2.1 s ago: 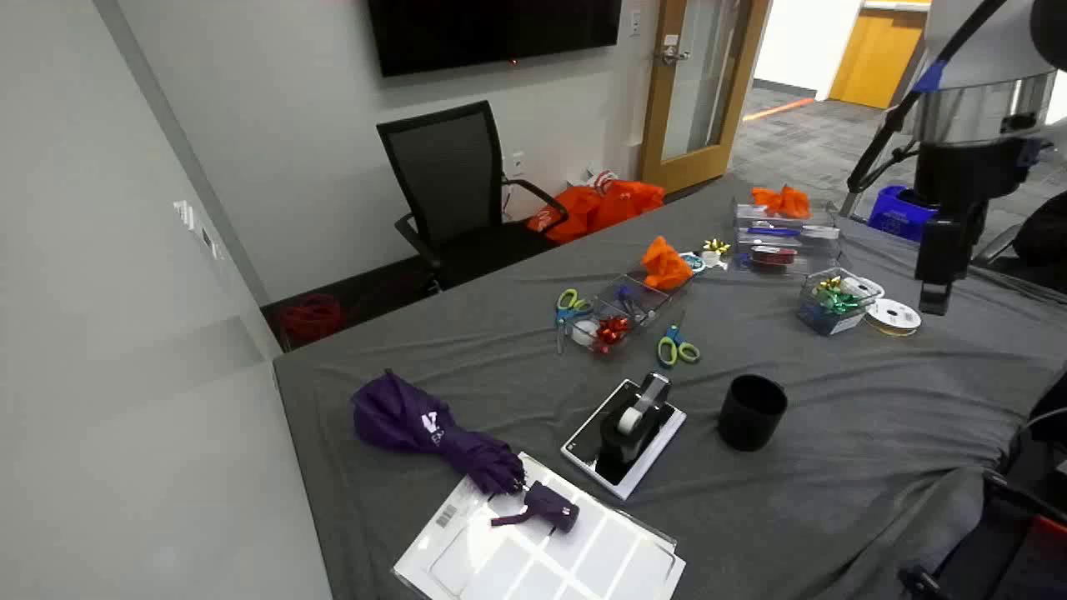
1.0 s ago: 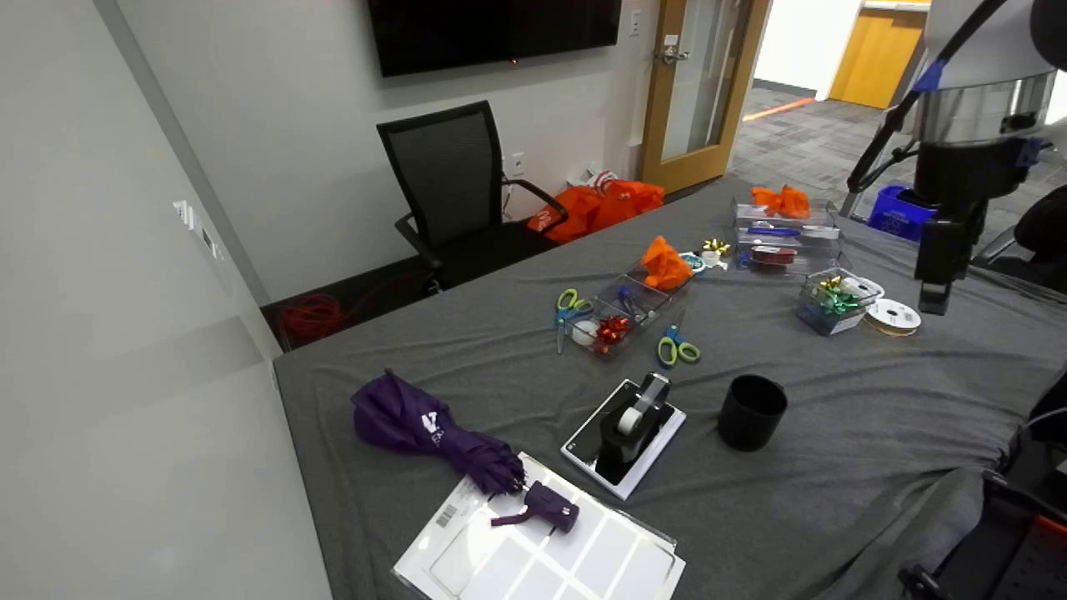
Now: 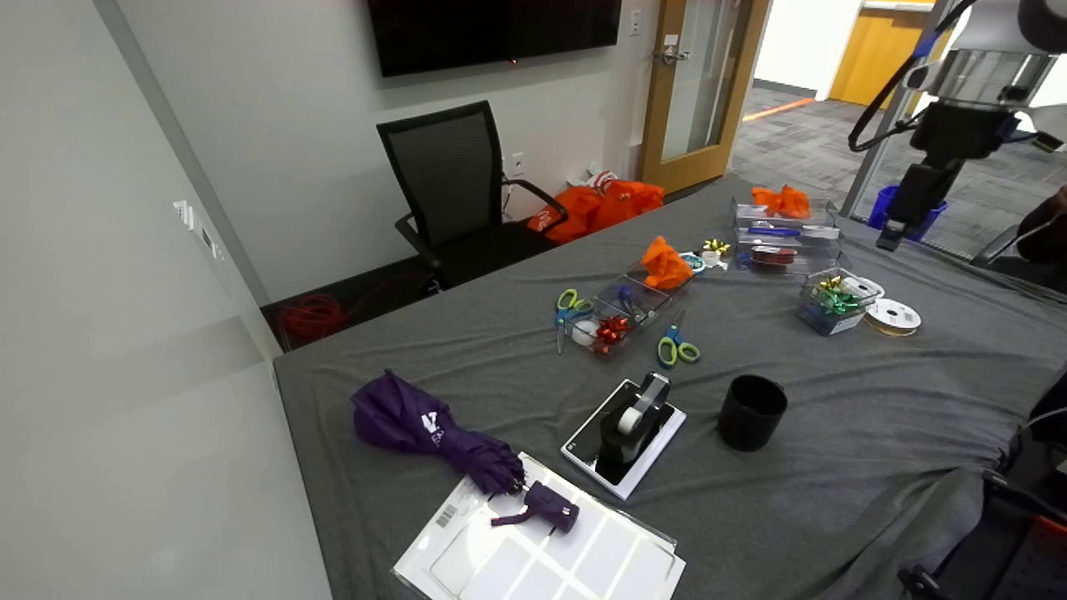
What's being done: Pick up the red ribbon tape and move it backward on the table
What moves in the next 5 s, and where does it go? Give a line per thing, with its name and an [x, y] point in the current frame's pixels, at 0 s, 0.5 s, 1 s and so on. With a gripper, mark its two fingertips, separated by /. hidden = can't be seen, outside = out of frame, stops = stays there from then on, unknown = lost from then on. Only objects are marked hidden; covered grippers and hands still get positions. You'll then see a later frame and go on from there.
gripper: [907, 230]/[888, 245] [850, 208]/[826, 220] [848, 207]/[824, 220] [847, 210]/[822, 221] [847, 220]/[818, 225] [827, 201]/[797, 212] [808, 193]/[782, 215] [805, 192]/[779, 214] [801, 192]/[775, 221] [779, 222]/[758, 252] [782, 232]/[765, 264]

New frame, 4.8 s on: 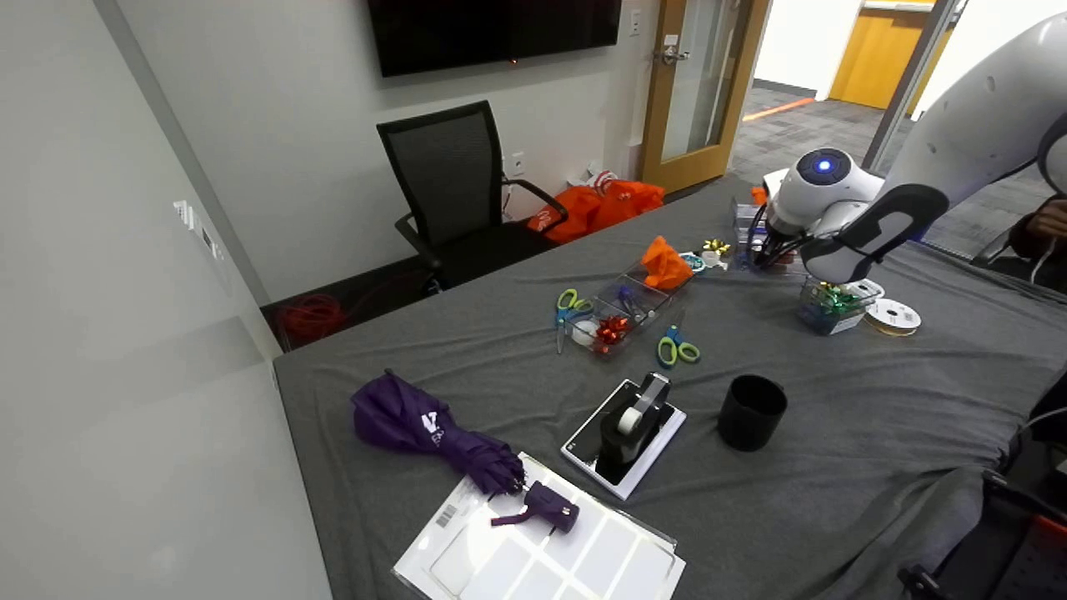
red ribbon spool: [772, 257] [772, 257] [772, 257] [774, 250] [776, 244] [779, 237] [775, 238] [758, 248] [747, 261] [737, 299] [734, 331]
gripper: [779, 230]/[761, 261] [784, 235]/[770, 268] [779, 239]/[768, 270] [770, 245]/[765, 261] [770, 240]/[767, 250] [776, 229]/[772, 240] [777, 224]/[771, 233] [759, 233]/[752, 240] [749, 244]/[744, 251] [733, 288]/[731, 297] [730, 319]/[730, 328]

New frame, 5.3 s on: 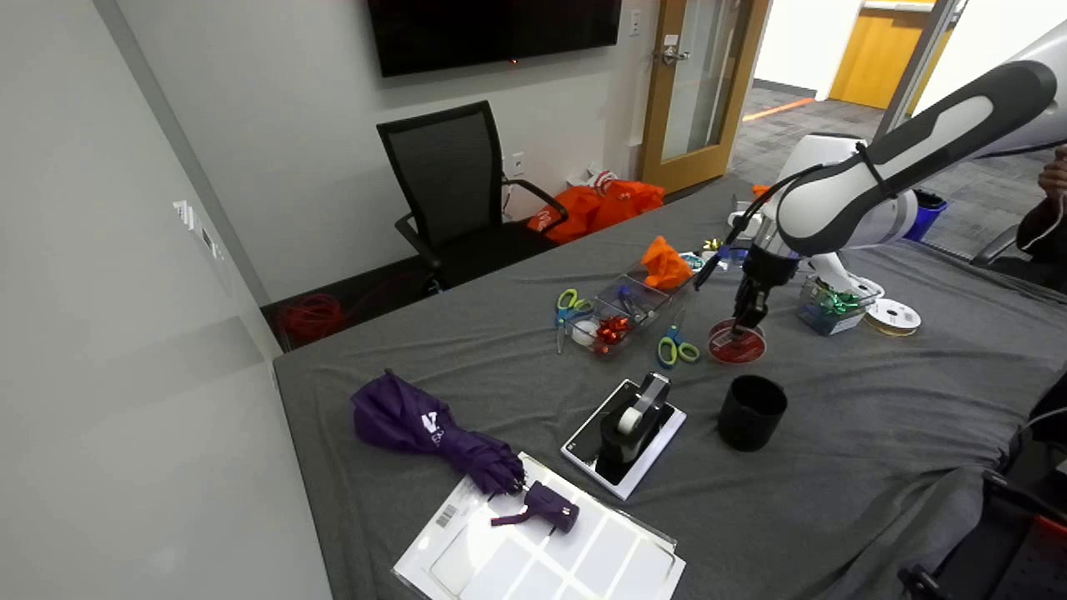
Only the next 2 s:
gripper: [733, 328]/[734, 336] [741, 333]/[742, 342] [746, 326]/[750, 347] [756, 315]/[765, 342] [785, 295]/[804, 327]

